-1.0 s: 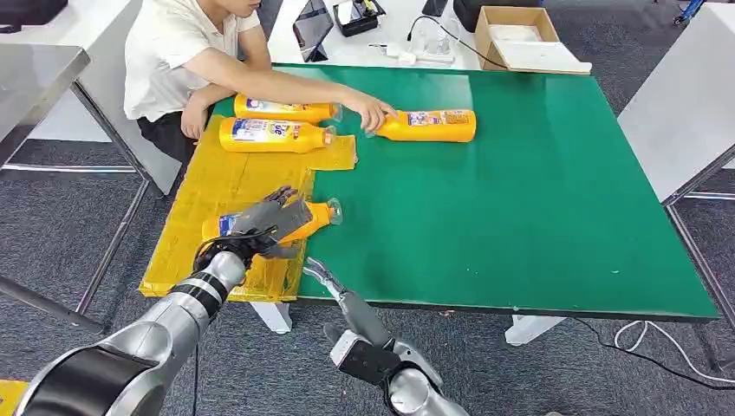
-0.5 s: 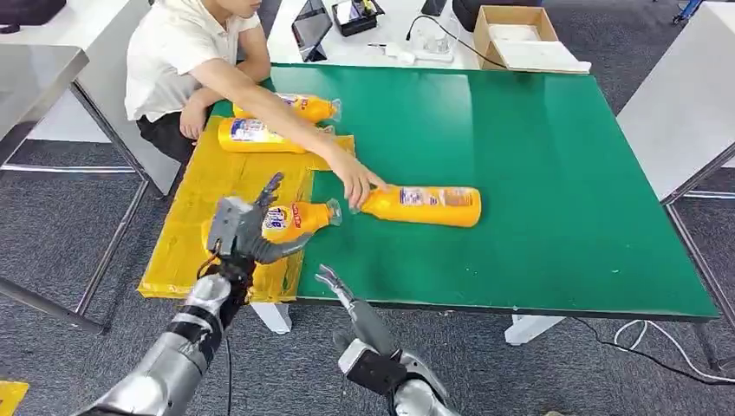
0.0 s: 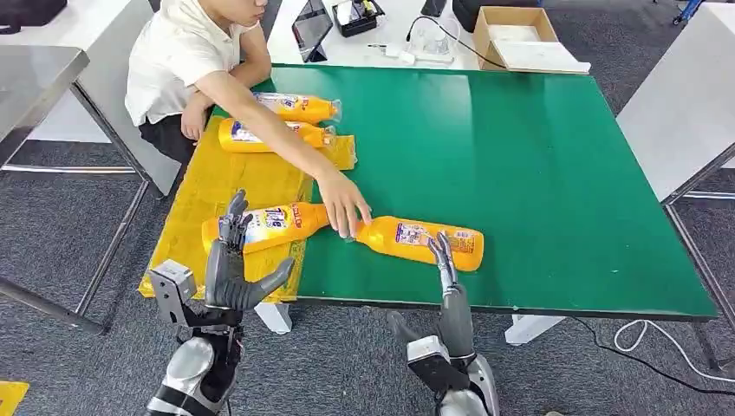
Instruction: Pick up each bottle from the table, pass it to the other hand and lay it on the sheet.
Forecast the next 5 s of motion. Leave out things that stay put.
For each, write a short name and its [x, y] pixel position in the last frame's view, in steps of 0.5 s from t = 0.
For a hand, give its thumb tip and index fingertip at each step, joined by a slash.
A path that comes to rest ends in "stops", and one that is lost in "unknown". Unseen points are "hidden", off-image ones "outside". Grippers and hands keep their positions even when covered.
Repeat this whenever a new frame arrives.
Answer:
orange juice bottle: [417, 241] [416, 241] [416, 241] [413, 239] [410, 237] [411, 235] [397, 225] [400, 222] [390, 211] [318, 242] [306, 244]
orange juice bottle: [270, 225] [271, 200] [272, 174] [272, 164] stops
left robot hand: [292, 260]/[242, 191] [308, 275]/[262, 198] [324, 289]/[282, 206] [342, 297]/[302, 208] [351, 296]/[313, 205] [355, 291]/[320, 202] [354, 285]/[318, 198] [354, 284]/[317, 197] [341, 271]/[305, 205] [343, 271]/[303, 207] [334, 267]/[311, 204]
right robot hand: [392, 316]/[432, 240] [406, 306]/[444, 235] [421, 297]/[457, 230] [424, 280]/[451, 217] [421, 268]/[442, 212] [424, 263]/[442, 217] [425, 265]/[436, 221] [425, 265]/[436, 222] [397, 264]/[418, 221] [340, 295]/[354, 240] [332, 299]/[346, 241]
seated person's left hand (as seen in image): [359, 211]/[369, 223] [295, 127]/[294, 130] [230, 43]/[220, 37] [196, 13]/[177, 5] [182, 22]/[157, 13] [177, 26]/[151, 17] [175, 24]/[149, 15] [170, 26]/[145, 17] stops

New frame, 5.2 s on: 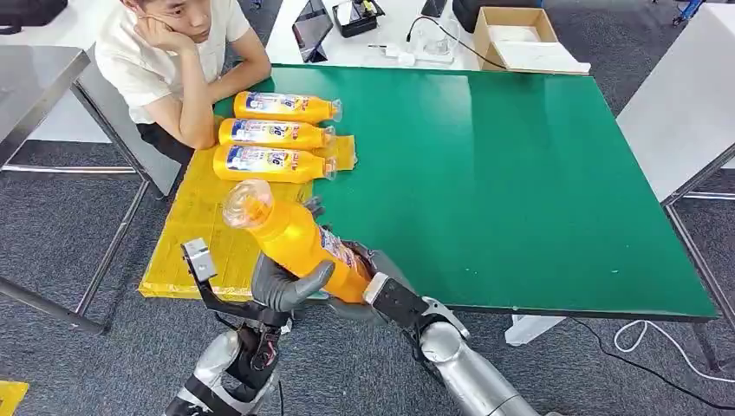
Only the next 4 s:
orange juice bottle: [301, 245] [299, 253] [263, 221] [258, 218] [269, 226] [264, 232] stops
left robot hand: [331, 265]/[315, 202] [322, 275]/[303, 218] [297, 245]/[238, 215] [279, 240]/[239, 200] [287, 247]/[277, 199] [288, 251]/[281, 206] [288, 255]/[288, 198] [286, 253]/[273, 198] [284, 250]/[258, 198]
right robot hand: [328, 301]/[342, 241] [326, 317]/[336, 236] [350, 323]/[356, 253] [368, 312]/[360, 235] [354, 309]/[334, 231] [340, 307]/[318, 230] [338, 307]/[319, 234] [338, 317]/[337, 235] [338, 327]/[356, 236]
seated person's left hand (as seen in image): [169, 26]/[144, 17] [169, 25]/[144, 16] [170, 26]/[145, 17] [170, 26]/[145, 17] [170, 26]/[145, 17] [171, 29]/[146, 20] [176, 29]/[150, 20] [192, 21]/[180, 14] [207, 13]/[209, 8]
second person's hand: outside outside outside outside [710, 247]/[672, 254] [726, 240]/[686, 247] outside outside outside

